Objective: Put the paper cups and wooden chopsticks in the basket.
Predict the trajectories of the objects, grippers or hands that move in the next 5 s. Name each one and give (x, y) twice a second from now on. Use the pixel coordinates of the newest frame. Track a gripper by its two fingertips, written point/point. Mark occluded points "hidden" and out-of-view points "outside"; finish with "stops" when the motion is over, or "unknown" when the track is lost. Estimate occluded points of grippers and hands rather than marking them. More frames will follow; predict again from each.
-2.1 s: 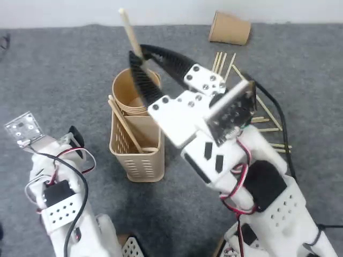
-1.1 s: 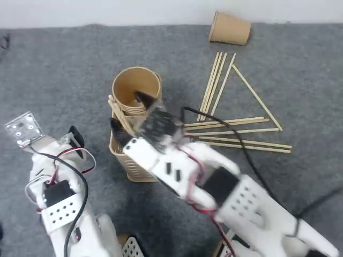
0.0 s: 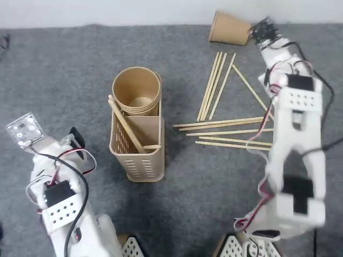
wooden chopstick: (257, 97) (257, 97) (257, 97) (259, 84) (263, 60) (256, 43) (197, 61) (148, 90) (120, 101) (109, 115) (127, 134)
left gripper: (70, 130)/(73, 127) (74, 130)/(78, 127) (77, 130)/(81, 127) stops
right gripper: (262, 80)/(276, 74) (254, 93)/(266, 87) (253, 97)/(260, 93) (257, 83)/(261, 81) (261, 59)/(266, 57) (253, 41)/(259, 39) (193, 62)/(200, 58) (147, 99)/(155, 94) (126, 117)/(132, 112) (110, 121)/(117, 111) (126, 118)/(141, 97)

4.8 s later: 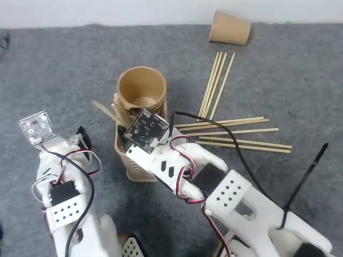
beige plastic basket: (141, 130) (139, 128) (137, 128) (137, 128) (137, 128) (137, 128) (137, 128) (137, 128) (140, 126) (139, 124) (138, 122)
stack of brown paper cups: (141, 91) (140, 89) (138, 89) (138, 89) (138, 89) (138, 89) (138, 89) (138, 89) (140, 89) (139, 86) (138, 84)
wooden chopstick: (130, 125) (129, 123) (126, 124) (126, 124) (126, 124) (126, 124) (126, 124) (126, 124) (127, 123) (126, 120) (125, 117)
wooden chopstick: (123, 126) (132, 145) (131, 145) (131, 145) (131, 145) (131, 145) (131, 144) (129, 142) (131, 141) (131, 138) (130, 135)
wooden chopstick: (128, 128) (125, 129) (123, 127) (123, 127) (123, 127) (123, 127) (123, 127) (122, 128) (125, 126) (124, 123) (123, 120)
wooden chopstick: (130, 123) (128, 120) (126, 121) (126, 121) (126, 121) (126, 121) (126, 121) (126, 121) (128, 119) (126, 117) (125, 114)
left gripper: (77, 129)/(81, 126) (77, 129)/(81, 126) (69, 123)/(77, 119) (56, 96)/(83, 91) (162, 88)/(190, 107) (226, 105)/(246, 131) (221, 107)/(235, 132) (214, 102)/(227, 123) (215, 99)/(228, 119) (215, 85)/(232, 104) (215, 71)/(236, 89)
right gripper: (118, 126)/(129, 111) (137, 104)/(160, 76) (223, 81)/(253, 66) (281, 111)/(306, 111) (292, 143)/(296, 146) (311, 152)/(315, 154) (311, 153)/(315, 154) (306, 150)/(310, 152) (306, 149)/(310, 151) (304, 149)/(308, 150) (302, 148)/(306, 150)

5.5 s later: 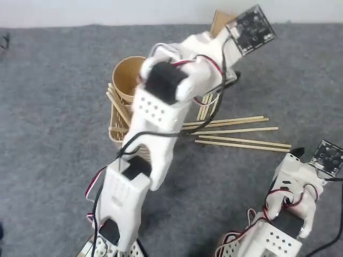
beige plastic basket: (137, 119) (137, 119) (137, 119) (137, 119) (137, 119) (135, 119) (137, 119) (136, 117) (134, 105) (127, 89) (123, 89)
stack of brown paper cups: (136, 81) (136, 81) (136, 81) (136, 81) (136, 81) (133, 80) (136, 81) (137, 79) (140, 66) (132, 50) (127, 50)
wooden chopstick: (124, 114) (124, 114) (124, 114) (124, 114) (124, 114) (122, 114) (124, 114) (123, 112) (123, 104) hidden hidden
wooden chopstick: (130, 133) (130, 133) (130, 133) (130, 133) (130, 133) (129, 133) (130, 134) (127, 131) (118, 116) (114, 98) (108, 99)
wooden chopstick: (123, 116) (123, 116) (123, 116) (123, 116) (123, 116) (121, 116) (122, 116) (122, 114) (121, 105) hidden hidden
wooden chopstick: (124, 111) (124, 111) (124, 111) (124, 111) (124, 111) (122, 111) (124, 111) (123, 110) (123, 102) hidden hidden
left gripper: (214, 56)/(240, 74) (161, 19)/(194, 38) (107, 33)/(142, 46) (65, 79)/(98, 82) (80, 102)/(109, 104) (98, 104)/(126, 108) (99, 111)/(126, 115) (108, 110)/(127, 112) (113, 95)/(122, 96) (115, 81)/(127, 82) (143, 83)/(160, 89)
right gripper: (301, 148)/(304, 149) (300, 148)/(304, 149) (298, 147)/(302, 149) (295, 146)/(299, 148) (292, 145)/(295, 146) stops

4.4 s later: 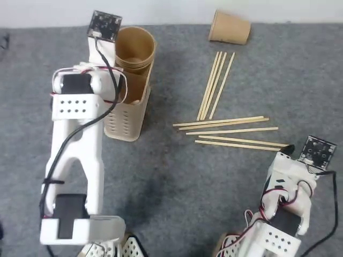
beige plastic basket: (128, 89) (124, 89) (119, 89) stops
stack of brown paper cups: (133, 50) (128, 50) (122, 50) (118, 49) stops
wooden chopstick: (115, 98) (109, 99) (102, 99) (99, 100) (99, 100) (99, 100) (99, 100) (99, 100) (99, 100) (99, 100) hidden
wooden chopstick: (245, 142) (245, 142) (245, 142) (245, 142) (245, 142) (245, 140) (246, 140) (247, 137) (256, 109) (272, 49) (101, 29)
left gripper: (110, 80)/(121, 80) (138, 82)/(154, 87) (166, 84)/(187, 94) (196, 96)/(216, 113) (212, 110)/(224, 132) (213, 117)/(221, 139) (215, 123)/(219, 142) (221, 128)/(223, 138) (228, 109)/(229, 114) (237, 62)/(240, 66) (96, 37)/(103, 37)

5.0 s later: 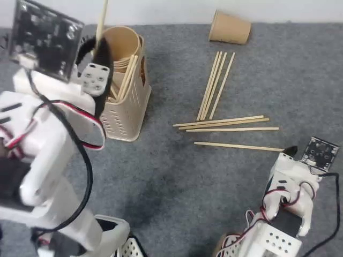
wooden chopstick: (101, 29) (96, 38) (94, 49) (99, 64) (103, 70) stops
left gripper: (96, 37)/(103, 37) (93, 46)/(100, 45) (92, 54)/(102, 53) (98, 62)/(126, 60) (125, 62)/(164, 75) (183, 90)/(207, 109) (203, 106)/(218, 125) (211, 119)/(221, 135) (220, 131)/(223, 145) (220, 133)/(222, 144) (219, 124)/(223, 139)

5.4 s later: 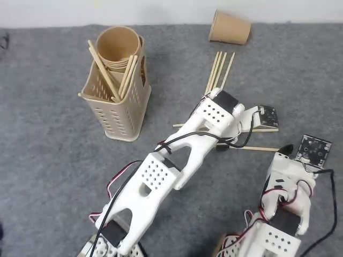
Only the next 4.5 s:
wooden chopstick: (241, 148) (247, 104) (252, 59) (138, 18) (92, 30) (95, 43) (95, 48) hidden (96, 98) (96, 98)
left gripper: (221, 136)/(222, 150) (226, 101)/(229, 111) (232, 66)/(235, 71) (131, 19)/(137, 20) (89, 35)/(98, 35) (92, 46)/(100, 45) (96, 64)/(107, 62) (107, 64)/(134, 63) (144, 57)/(175, 61) (193, 64)/(219, 73)
right gripper: (290, 144)/(294, 146) (290, 144)/(293, 146) (290, 144)/(293, 146) (286, 144)/(290, 145) (284, 143)/(287, 145) (284, 143)/(287, 145) (278, 142)/(282, 144) stops

